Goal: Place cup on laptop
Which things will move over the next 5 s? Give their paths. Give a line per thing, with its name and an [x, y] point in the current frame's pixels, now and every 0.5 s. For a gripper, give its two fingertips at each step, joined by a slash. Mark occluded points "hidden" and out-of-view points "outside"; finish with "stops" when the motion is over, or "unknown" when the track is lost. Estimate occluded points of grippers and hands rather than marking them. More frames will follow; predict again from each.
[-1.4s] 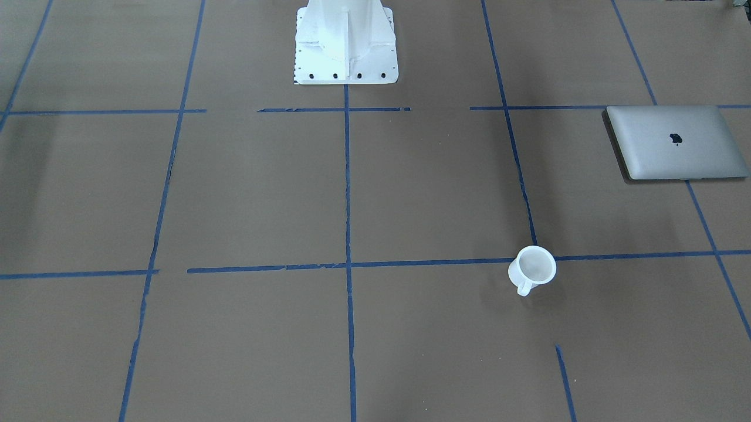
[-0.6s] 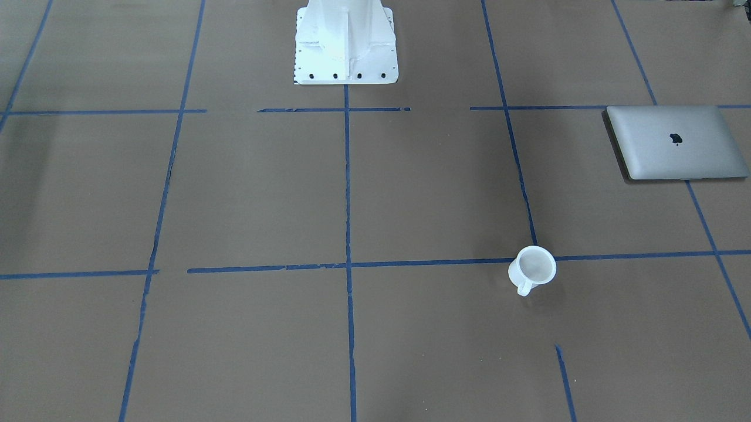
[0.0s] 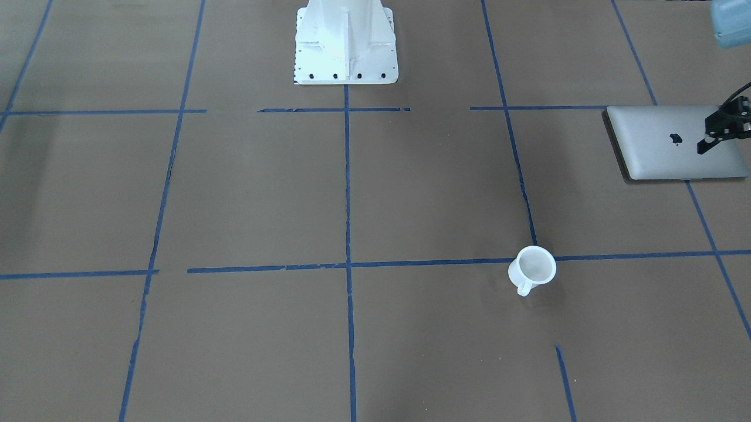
white cup: [533, 270] [533, 270] [533, 270] [533, 270] [533, 270] [533, 270] [532, 269] [547, 266] [593, 260] [653, 233] [713, 179]
robot's left gripper: outside/[699, 151] [648, 178]/[598, 166] [583, 216]/[537, 206] [567, 272]/[521, 264] [566, 302]/[521, 294] [549, 297]/[506, 288] [544, 297]/[506, 290] [526, 296]/[519, 295] [571, 308]/[563, 307] [667, 274]/[658, 274] [735, 205]/[727, 205]

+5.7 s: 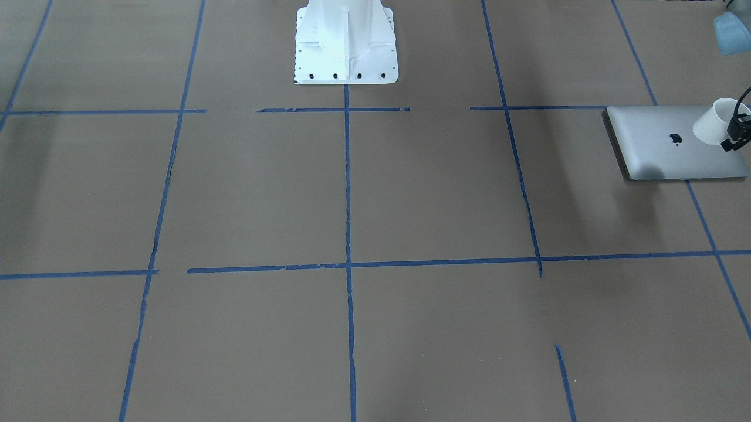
white cup: [717, 122] [711, 128] [704, 132] [695, 133] [688, 135] stops
robot's left gripper: [731, 148]/[724, 149] [730, 153]/[725, 154] [711, 155]/[706, 156] [700, 157]/[695, 158] [699, 157]/[694, 157] [706, 154]/[687, 156] [713, 154]/[681, 155] [729, 157]/[692, 156] outside/[748, 143] outside outside

